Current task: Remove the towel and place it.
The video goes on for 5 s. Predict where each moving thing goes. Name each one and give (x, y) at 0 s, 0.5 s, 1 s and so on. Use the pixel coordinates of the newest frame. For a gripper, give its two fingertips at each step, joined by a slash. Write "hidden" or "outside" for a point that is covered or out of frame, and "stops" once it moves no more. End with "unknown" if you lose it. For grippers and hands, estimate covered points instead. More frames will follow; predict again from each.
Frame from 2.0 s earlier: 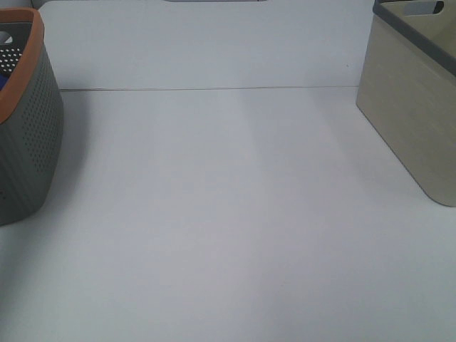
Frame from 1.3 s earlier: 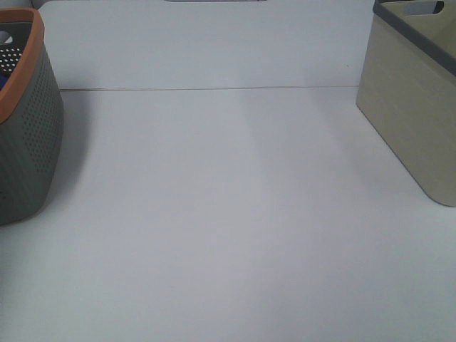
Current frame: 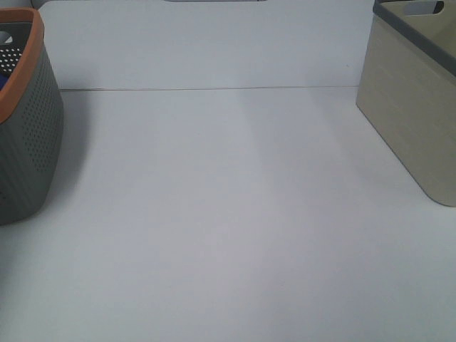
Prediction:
brown towel: hidden hidden hidden hidden hidden hidden hidden hidden hidden (6, 48) (29, 38)

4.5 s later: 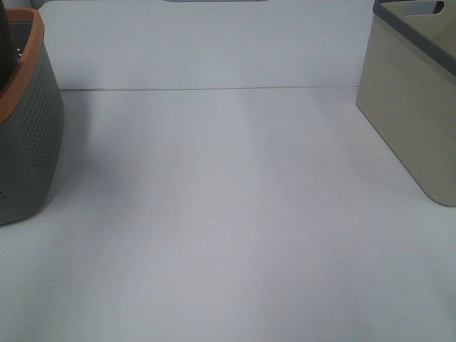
brown towel: (6, 48) (34, 37) (115, 45) (189, 67) (230, 84) (265, 92) (271, 96) (267, 96) (264, 87) stops
right gripper: outside outside outside (391, 46)/(392, 41) (369, 57)/(371, 51) (321, 68)/(323, 63) (257, 98)/(259, 93) (236, 94)/(238, 89) (243, 88)/(247, 83) (246, 97)/(258, 92) (254, 113)/(269, 105)

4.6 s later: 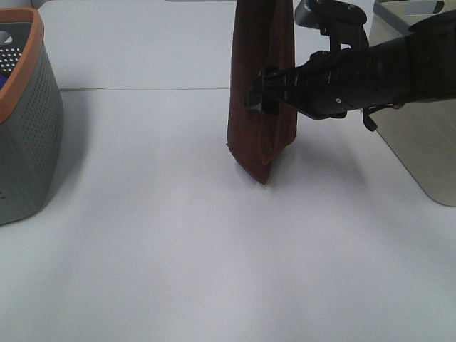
brown towel: (261, 87) (261, 87) (261, 87) (261, 88) (243, 103) (237, 112) (227, 104) (227, 71) (229, 48) (226, 48) (228, 43)
right gripper: (247, 100)/(260, 94) (255, 117)/(272, 108) (264, 134)/(284, 121) (264, 144)/(270, 139) (272, 130)/(276, 125) (295, 107)/(297, 102) (290, 63)/(292, 58) outside outside outside outside

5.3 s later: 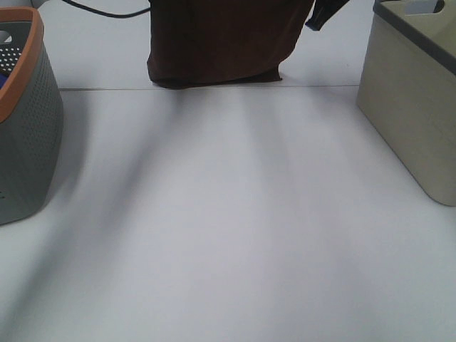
brown towel: (225, 38) (242, 94) (244, 116) (241, 130) (239, 144) (241, 160) (228, 175) (228, 180) (227, 187) stops
left gripper: outside (188, 93)/(193, 95) (175, 116)/(180, 118) (160, 145)/(165, 147) (144, 174)/(149, 176) (138, 186)/(143, 189) (120, 212)/(126, 214) (120, 216)/(126, 218) (117, 201)/(143, 225) (123, 171)/(162, 196) (116, 113)/(170, 130)
right gripper: outside (337, 98)/(343, 100) (338, 121)/(344, 122) (339, 149)/(345, 150) (340, 177)/(347, 179) (337, 213)/(344, 215) (323, 221)/(331, 223) (323, 232)/(331, 235) (310, 230)/(342, 221) (300, 174)/(338, 166) (301, 81)/(351, 80)

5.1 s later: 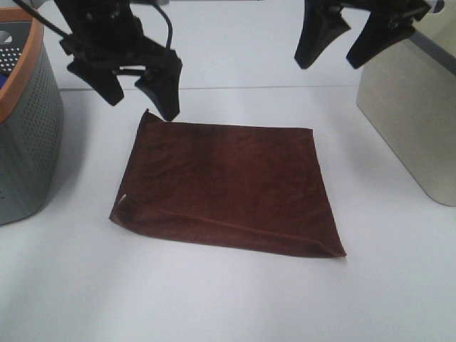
left gripper: (115, 104)/(170, 120) (47, 0)/(90, 10) outside outside outside outside outside outside outside outside outside

